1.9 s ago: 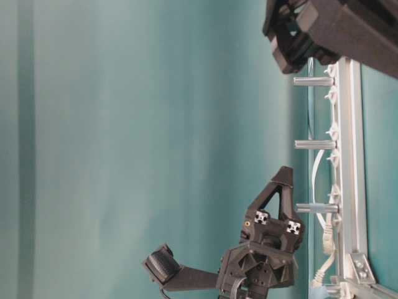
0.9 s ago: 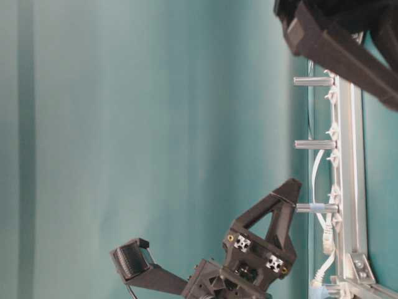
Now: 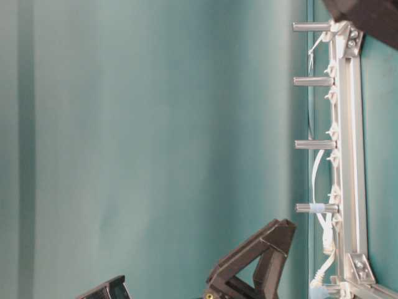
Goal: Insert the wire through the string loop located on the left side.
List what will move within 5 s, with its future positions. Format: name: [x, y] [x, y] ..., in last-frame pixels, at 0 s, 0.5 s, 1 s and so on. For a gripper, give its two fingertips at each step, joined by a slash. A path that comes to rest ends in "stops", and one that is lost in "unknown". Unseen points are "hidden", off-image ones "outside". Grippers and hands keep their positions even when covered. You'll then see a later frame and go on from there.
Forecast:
left gripper: [277, 221]/[290, 222] [285, 227]/[300, 230] [288, 229]/[304, 233] [288, 230]/[305, 233] [288, 230]/[305, 233] [290, 231]/[306, 234] [291, 232]/[307, 235] [291, 232]/[307, 235] [289, 239]/[305, 244] [286, 251]/[302, 259] outside

